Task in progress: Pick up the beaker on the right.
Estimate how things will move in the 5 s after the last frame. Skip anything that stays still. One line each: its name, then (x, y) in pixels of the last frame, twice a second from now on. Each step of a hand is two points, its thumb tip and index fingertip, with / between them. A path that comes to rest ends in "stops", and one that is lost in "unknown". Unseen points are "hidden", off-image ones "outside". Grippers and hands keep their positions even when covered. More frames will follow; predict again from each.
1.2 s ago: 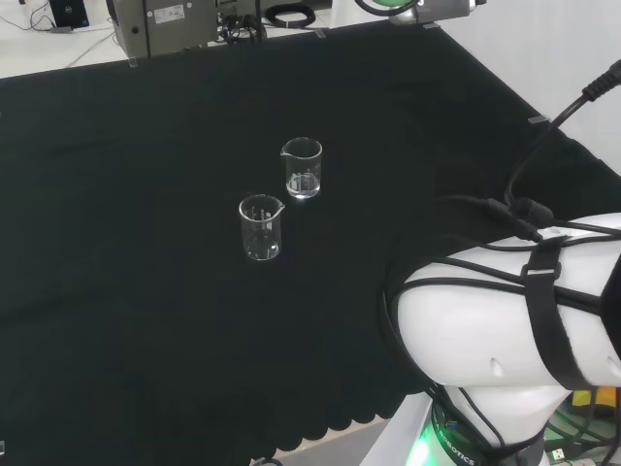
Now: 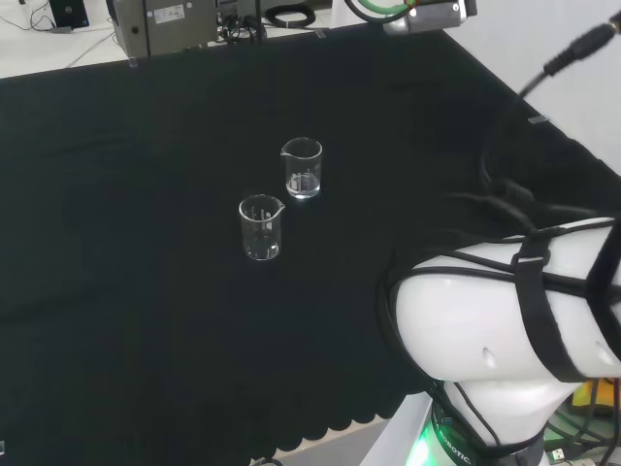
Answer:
robot hand: outside outside (323, 48)/(337, 8) (328, 71)/(339, 31) (333, 94)/(341, 54) (338, 116)/(343, 77) (331, 146)/(335, 106) (326, 156)/(327, 118) (322, 161)/(319, 123) (314, 166)/(309, 126) (306, 170)/(301, 123)

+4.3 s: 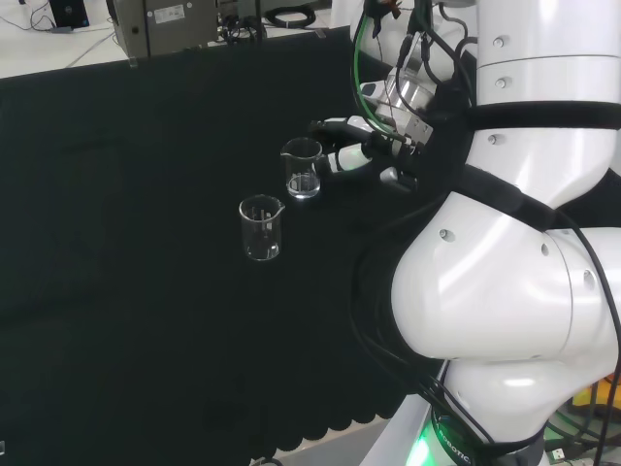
robot hand: (317, 165)/(311, 127) (310, 168)/(304, 124) (302, 172)/(297, 121) (299, 174)/(295, 124) (297, 176)/(294, 130) (294, 175)/(292, 133) (295, 174)/(292, 134) (293, 175)/(288, 137) (288, 176)/(286, 141) (288, 173)/(288, 143) (294, 169)/(295, 136)

